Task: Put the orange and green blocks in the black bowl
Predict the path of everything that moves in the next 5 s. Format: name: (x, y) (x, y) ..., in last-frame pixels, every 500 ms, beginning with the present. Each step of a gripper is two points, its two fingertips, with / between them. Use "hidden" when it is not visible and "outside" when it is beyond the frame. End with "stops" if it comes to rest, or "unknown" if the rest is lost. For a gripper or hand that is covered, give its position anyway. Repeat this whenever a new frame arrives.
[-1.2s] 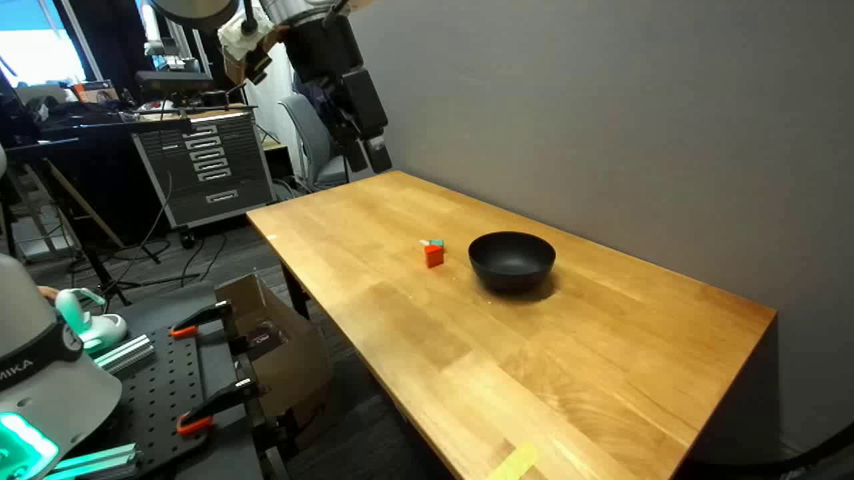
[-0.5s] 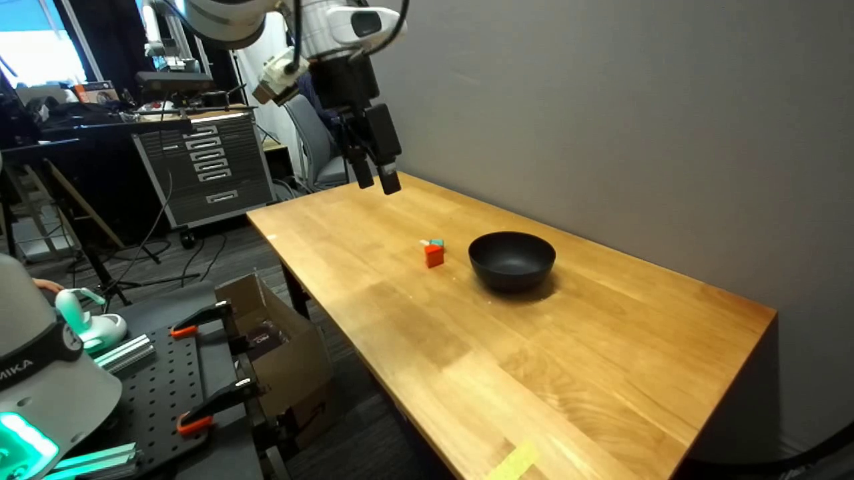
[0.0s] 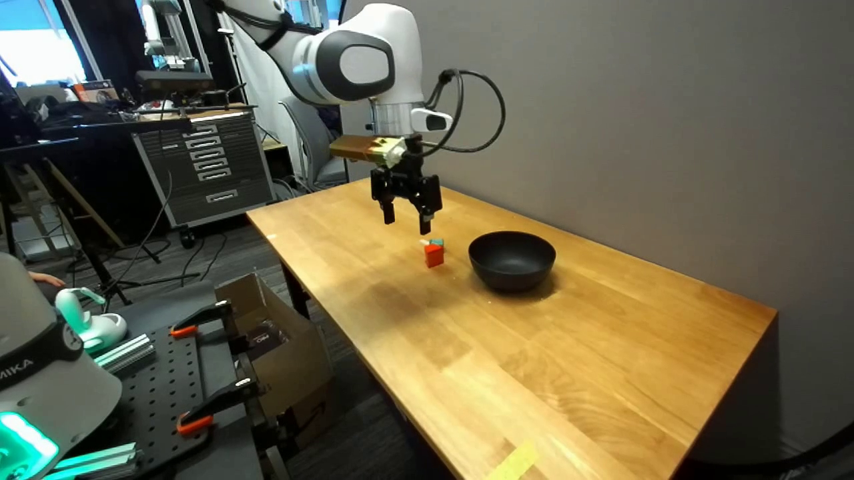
orange block: (434, 256) (434, 256) (434, 256) (434, 256) (434, 256) (434, 256) (433, 256) (425, 256) (420, 255) (438, 242) (467, 236)
gripper: (425, 233)/(392, 225) (456, 250)/(422, 240) (465, 251)/(434, 239) (469, 245)/(439, 233) (462, 237)/(434, 225) (454, 251)/(429, 238) (451, 263)/(426, 249) (433, 268)/(410, 254) (420, 269)/(408, 263) (438, 263)/(430, 259) (470, 236)/(461, 234)

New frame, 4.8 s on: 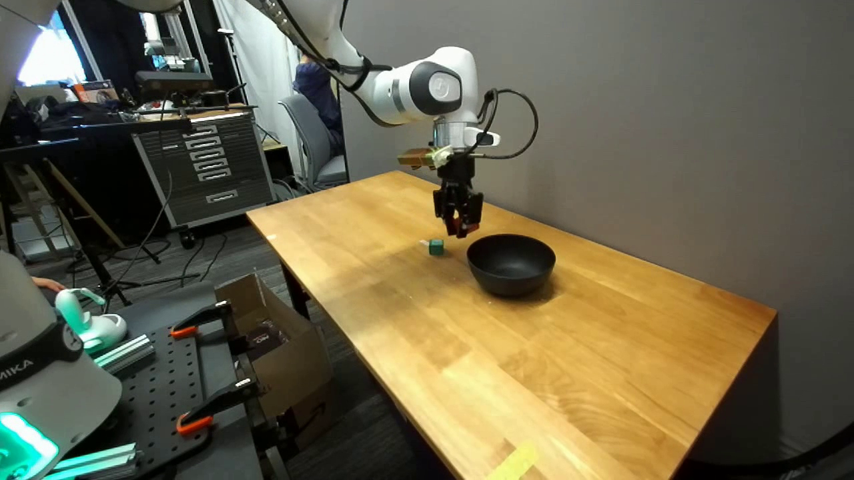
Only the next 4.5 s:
orange block: (459, 225) (479, 252) (526, 269) stops
green block: (436, 247) (436, 247) (436, 247) (436, 247) (436, 247) (436, 247) (440, 248) (454, 245) (476, 236) (498, 228)
gripper: (462, 242)/(453, 240) (479, 247)/(467, 244) (482, 248)/(460, 241) (454, 236)/(432, 227) (446, 245)/(421, 235) (450, 249)/(422, 239) (456, 252)/(432, 245) (455, 253)/(443, 249) (474, 227)/(461, 225) (516, 228)/(502, 229)

